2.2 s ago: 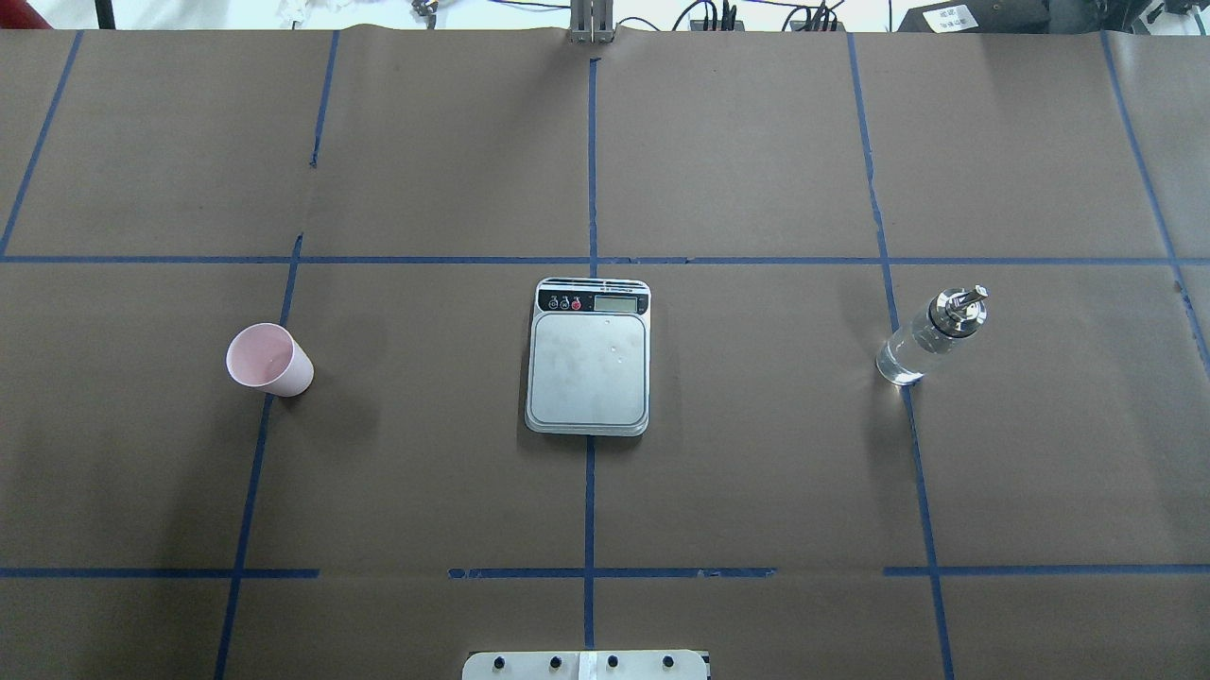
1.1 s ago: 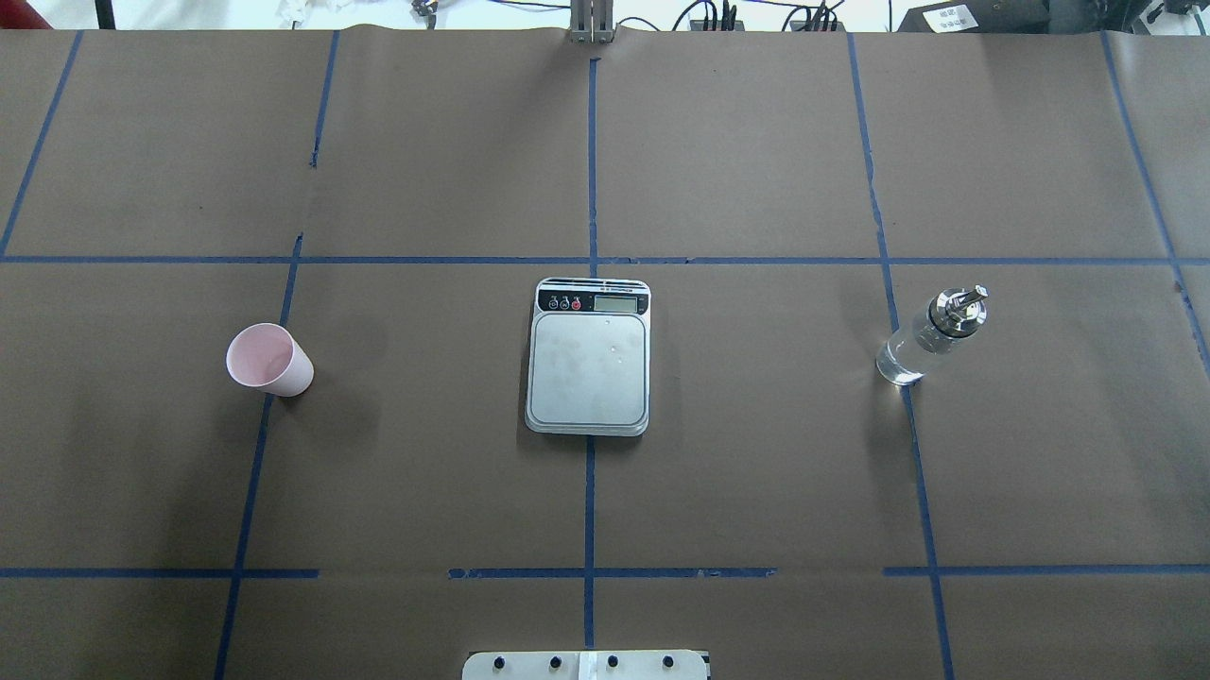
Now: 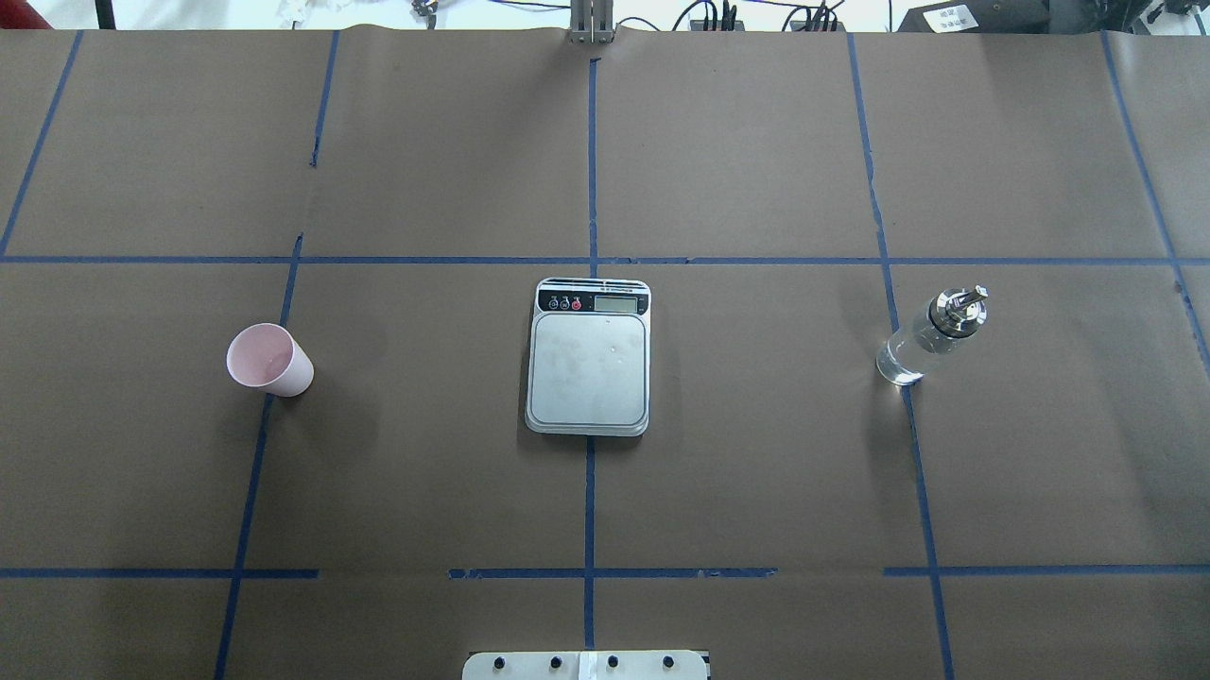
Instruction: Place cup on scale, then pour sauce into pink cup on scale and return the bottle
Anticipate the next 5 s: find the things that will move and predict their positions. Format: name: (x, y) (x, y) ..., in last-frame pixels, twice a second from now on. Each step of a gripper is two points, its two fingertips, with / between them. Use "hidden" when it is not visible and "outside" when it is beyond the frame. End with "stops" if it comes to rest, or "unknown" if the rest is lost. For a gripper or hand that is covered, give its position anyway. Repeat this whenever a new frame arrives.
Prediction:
pink cup: (268, 359) (268, 359) (268, 359) (270, 358) (275, 356) (281, 354) (367, 338) (477, 318) (561, 310) (583, 323) (581, 323)
left gripper: outside (131, 202)/(130, 210) (221, 279)/(221, 286) (257, 323)/(255, 331) (255, 333)/(253, 340) (254, 342)/(252, 349) (351, 326)/(349, 333) (475, 303)/(473, 310) (570, 291)/(569, 298) (597, 299)/(596, 308) (593, 292)/(589, 301)

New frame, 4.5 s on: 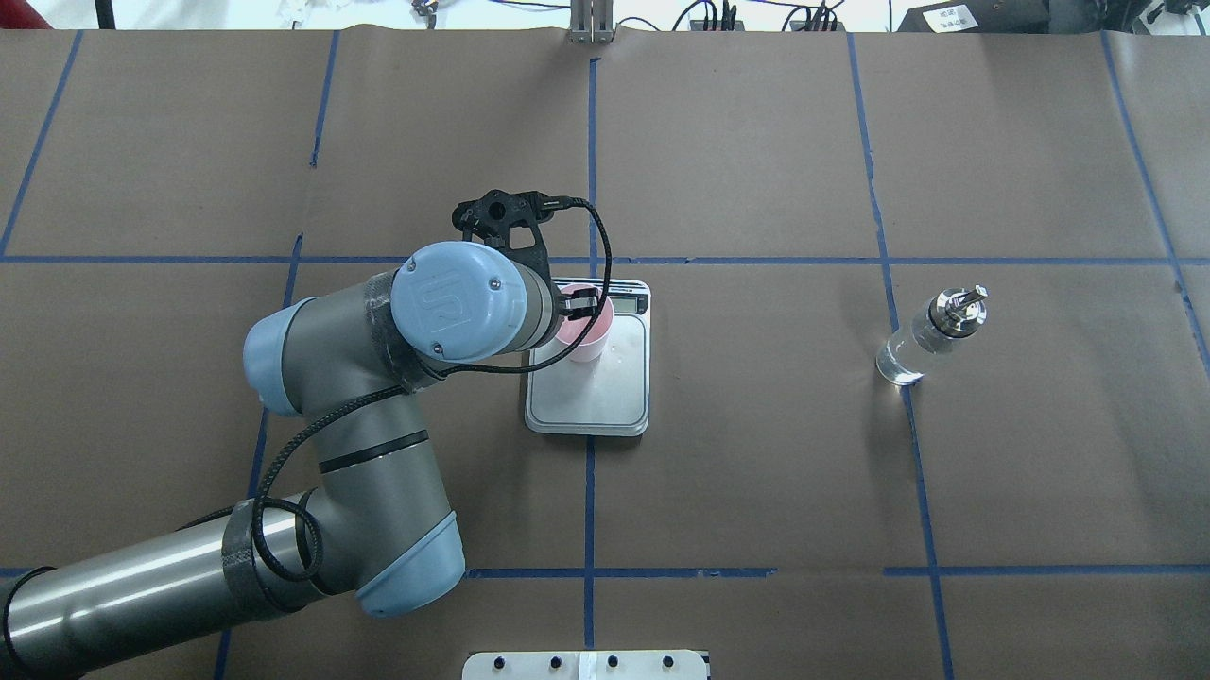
left gripper: (597, 298)/(596, 308) (592, 292)/(589, 301) (418, 238)/(413, 249) (61, 129)/(55, 140) outside outside outside outside outside outside outside
right gripper: outside outside outside (1059, 212)/(1089, 198) (969, 266)/(998, 254) (921, 347)/(965, 349) (903, 387)/(969, 392) (900, 379)/(975, 379) (899, 370)/(975, 367) (905, 360)/(981, 356) (897, 344)/(969, 338)

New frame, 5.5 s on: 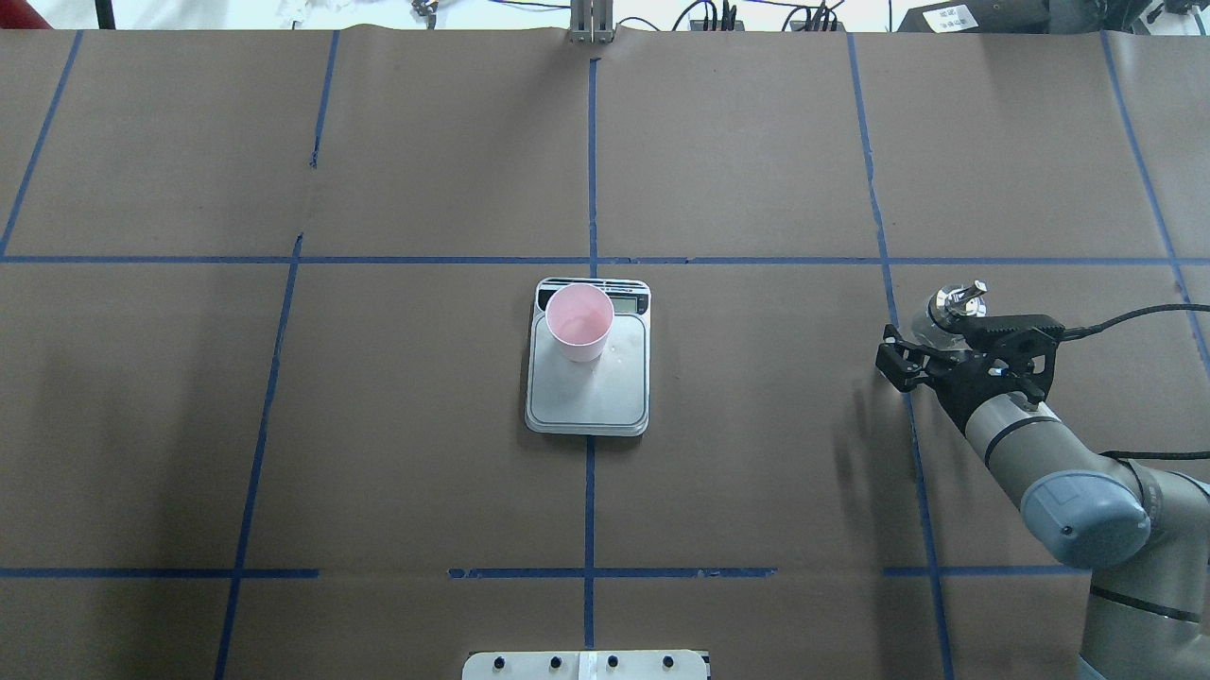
clear glass bottle with metal spout: (930, 334) (935, 319) (920, 302) (911, 293) (856, 247) (787, 243) (744, 254) (732, 255) (729, 248) (727, 242) (726, 239)
right gripper: (889, 329)/(957, 321) (899, 306)/(960, 309) (884, 289)/(946, 292) (875, 280)/(938, 283) (820, 244)/(884, 243) (764, 246)/(810, 221) (739, 251)/(759, 220) (729, 249)/(740, 217) (722, 243)/(732, 212) (715, 236)/(725, 206) (712, 233)/(721, 203)

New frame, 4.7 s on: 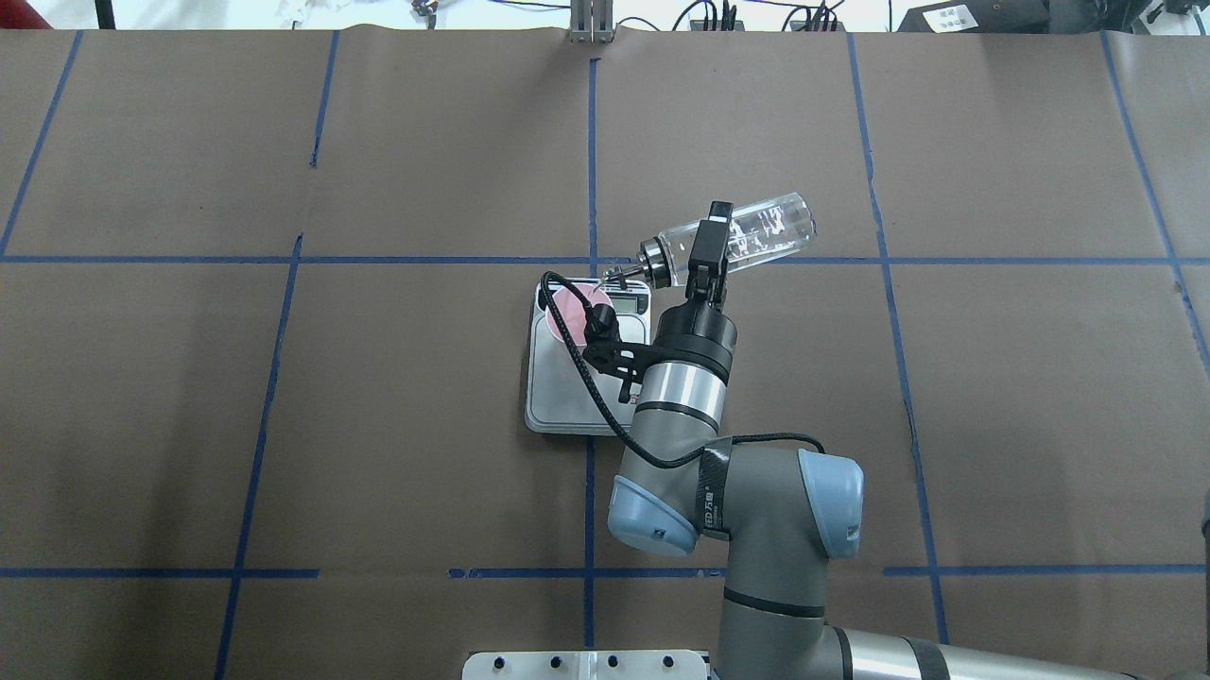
clear glass bottle with metal spout: (726, 240) (726, 239) (726, 239) (726, 239) (725, 240) (722, 240) (715, 239) (702, 235) (715, 231) (770, 254) (824, 284)
right gripper: (713, 234)/(722, 204) (711, 233)/(721, 203) (711, 233)/(720, 203) (711, 234)/(720, 204) (710, 234)/(720, 204) (710, 233)/(719, 203) (706, 232)/(718, 200) (687, 229)/(726, 198) (681, 223)/(741, 197) (733, 246)/(800, 235) (791, 272)/(858, 270)

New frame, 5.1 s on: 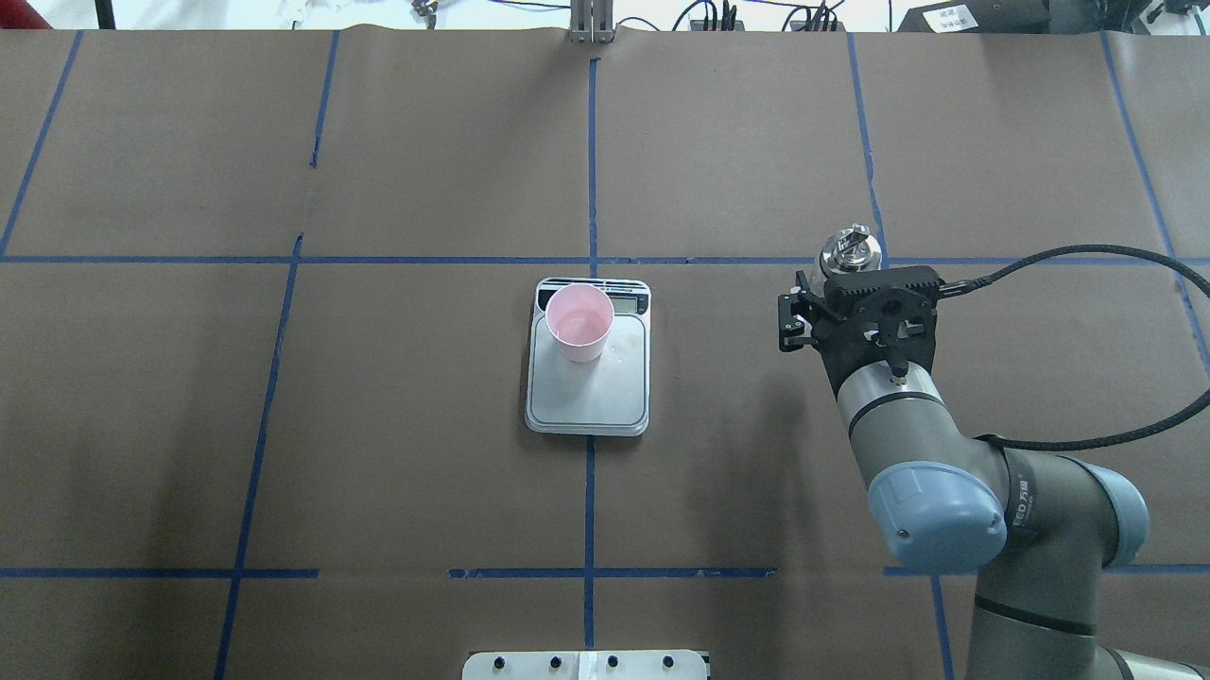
clear glass bottle with metal spout: (832, 289) (868, 308) (888, 320) (902, 330) (902, 334) (901, 338) (901, 341) (902, 345) (904, 347) (896, 349) (895, 354)
right gripper: (800, 276)/(866, 274) (834, 291)/(899, 293) (854, 302)/(917, 304) (868, 311)/(931, 313) (870, 316)/(932, 318) (871, 320)/(932, 322) (870, 322)/(931, 325) (866, 324)/(935, 326) (861, 328)/(940, 328) (847, 348)/(929, 348) (840, 374)/(923, 372)

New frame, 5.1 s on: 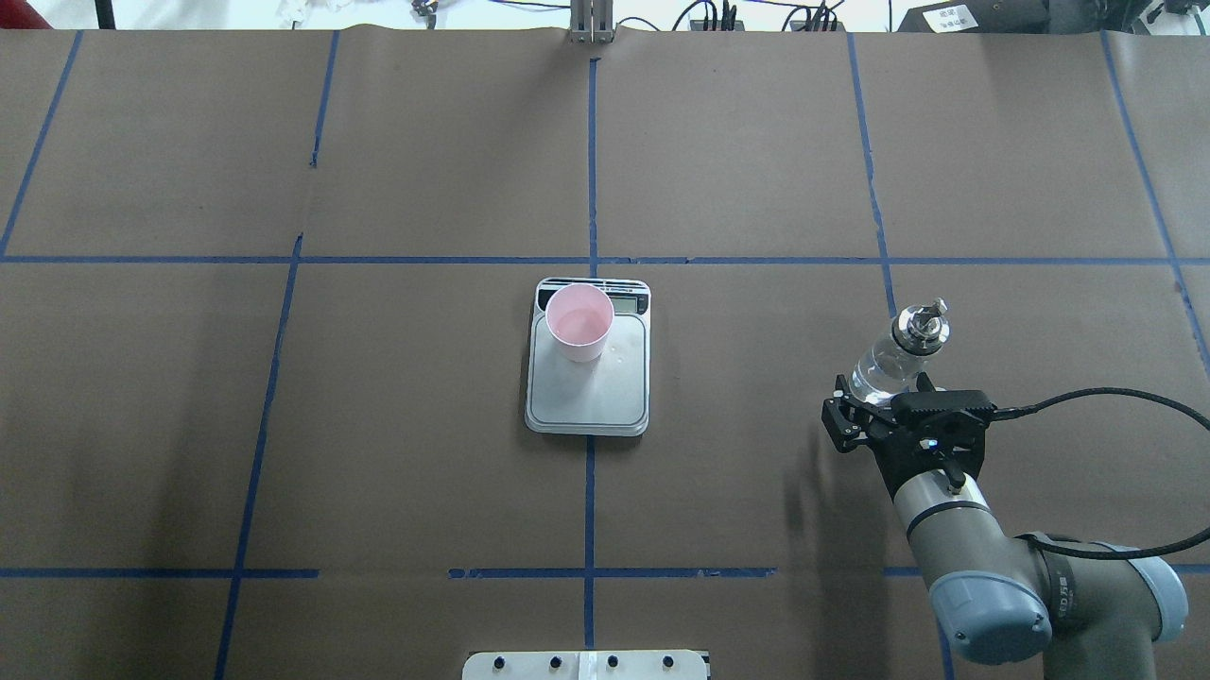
right gripper: (839, 378)/(923, 376) (841, 379)/(924, 378) (835, 400)/(917, 393) (809, 432)/(892, 423) (778, 426)/(865, 417) (750, 385)/(843, 377) (814, 272)/(885, 265) (1049, 186)/(1080, 179) outside outside outside

